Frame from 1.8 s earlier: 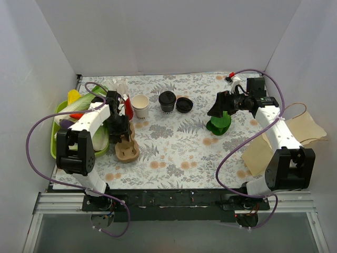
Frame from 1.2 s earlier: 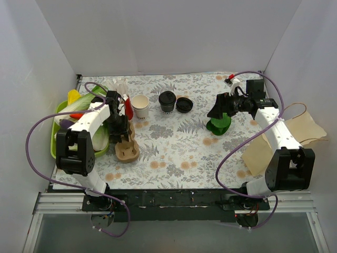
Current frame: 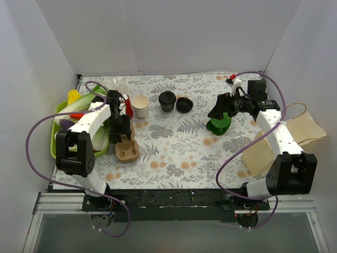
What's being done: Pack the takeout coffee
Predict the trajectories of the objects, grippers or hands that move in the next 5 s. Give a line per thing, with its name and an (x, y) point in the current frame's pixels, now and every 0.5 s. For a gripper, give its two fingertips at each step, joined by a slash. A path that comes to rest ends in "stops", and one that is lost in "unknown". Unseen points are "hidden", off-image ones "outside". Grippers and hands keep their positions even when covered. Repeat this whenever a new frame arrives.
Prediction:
brown pulp cup carrier: (126, 143) (126, 143) (126, 135) (122, 144) (134, 136) (135, 135) (135, 135) (135, 135) (135, 135) (138, 134) (149, 134)
brown pulp cup carrier: (126, 144) (126, 144) (126, 137) (122, 145) (134, 137) stops
robot's left gripper: (122, 141)/(130, 140) (123, 142)/(128, 141) (122, 136)/(127, 136) (119, 143)/(124, 145) (129, 147)/(130, 148) (128, 131)/(136, 136) (134, 128)/(142, 132) (134, 128)/(140, 131) (135, 128)/(140, 131) (132, 124)/(137, 126) (151, 128)/(155, 132)

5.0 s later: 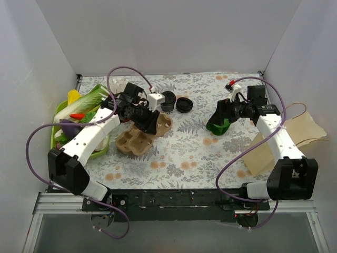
brown pulp cup carrier: (150, 134) (164, 146) (149, 159) (151, 163) stops
brown paper bag: (283, 143) (283, 143) (283, 143) (283, 143) (283, 143) (283, 143) (261, 139) (228, 137) (216, 132) (216, 137) (203, 130)
robot's left gripper: (152, 129)/(156, 132) (166, 142)/(169, 145) (150, 153)/(154, 158) (166, 134)/(173, 143) (172, 131)/(178, 140) (173, 130)/(180, 139) (173, 131)/(179, 139) (171, 132)/(179, 139) (145, 121)/(157, 125) (145, 120)/(157, 124) (148, 121)/(159, 124)
robot's right gripper: (209, 121)/(220, 116) (213, 122)/(226, 114) (223, 115)/(237, 102) (259, 107)/(283, 95) (277, 132)/(297, 118) (270, 131)/(279, 116) (265, 129)/(265, 129) (221, 127)/(221, 127) (204, 115)/(204, 115) (214, 120)/(214, 120) (207, 126)/(207, 122)

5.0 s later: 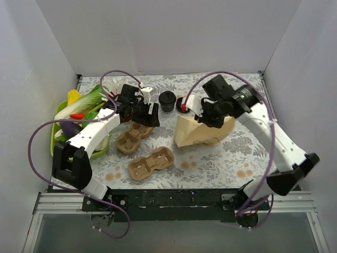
brown paper bag: (203, 130) (199, 124) (198, 121) (197, 121) (197, 121) (197, 121) (198, 120) (201, 117) stops
robot's left gripper: (148, 121)/(159, 125) (149, 118)/(161, 122) (151, 119)/(162, 123) (151, 120)/(162, 124) (150, 123)/(161, 128) (150, 124)/(160, 130) (141, 137)/(149, 147) (142, 153)/(146, 164) (146, 153)/(151, 163) (148, 154)/(153, 161) (147, 157)/(152, 165)
robot's right gripper: (209, 126)/(209, 124) (196, 115)/(198, 103) (193, 103)/(200, 86) (196, 114)/(199, 105) (209, 116)/(213, 106) (210, 110)/(213, 99) (206, 108)/(206, 106) (213, 103)/(213, 103) (216, 104)/(216, 104) stops

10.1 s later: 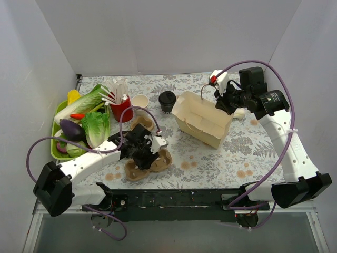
brown pulp cup carrier: (148, 165) (159, 137) (175, 103) (189, 109) (190, 116) (191, 120) (192, 123) (193, 126) (189, 128) (186, 131) (183, 130)
brown paper bag: (202, 120) (203, 121) (202, 129) (200, 135) (196, 141) (194, 142) (193, 142) (192, 141) (188, 142) (182, 143) (181, 142)
robot's left gripper: (146, 162)/(149, 167) (157, 134)/(159, 141) (174, 91)/(178, 99) (188, 105)/(190, 113) (185, 114)/(186, 123) (186, 120)/(187, 128) (186, 122)/(187, 130) (189, 122)/(188, 129) (191, 124)/(190, 132) (184, 127)/(183, 134) (180, 129)/(180, 136)
robot's right gripper: (217, 106)/(217, 106) (219, 109)/(219, 109) (215, 114)/(215, 114) (213, 118)/(213, 118) (210, 122)/(210, 122) (206, 123)/(207, 122) (209, 119)/(211, 113) (223, 99)/(230, 90) (224, 104)/(231, 95) (223, 107)/(231, 98) (223, 107)/(231, 99)

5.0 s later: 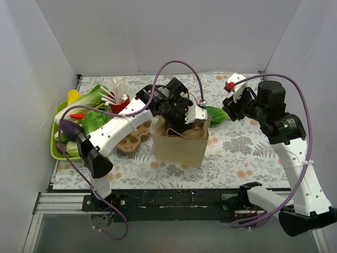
brown pulp cup carrier: (183, 130) (181, 129) (177, 128) (175, 129) (176, 129) (175, 129) (175, 129) (175, 130) (171, 135) (168, 139) (165, 145)
brown paper bag: (181, 142) (179, 141) (175, 141) (174, 141) (174, 141) (175, 141) (175, 141) (175, 142) (172, 144) (167, 146) (165, 147)
robot's left gripper: (180, 129)/(180, 135) (179, 123)/(179, 130) (177, 123)/(177, 130) (174, 125)/(176, 133) (175, 126)/(177, 133) (173, 127)/(175, 133) (173, 125)/(175, 132) (171, 127)/(173, 134) (168, 134)/(170, 140) (166, 138)/(167, 144) (161, 147)/(163, 153)
robot's right gripper: (223, 107)/(231, 99) (219, 109)/(227, 100) (206, 121)/(213, 111) (202, 129)/(209, 119) (201, 131)/(206, 121) (203, 129)/(211, 120) (204, 127)/(213, 119) (207, 117)/(216, 111) (205, 111)/(214, 106) (207, 113)/(217, 106) (209, 113)/(219, 106)

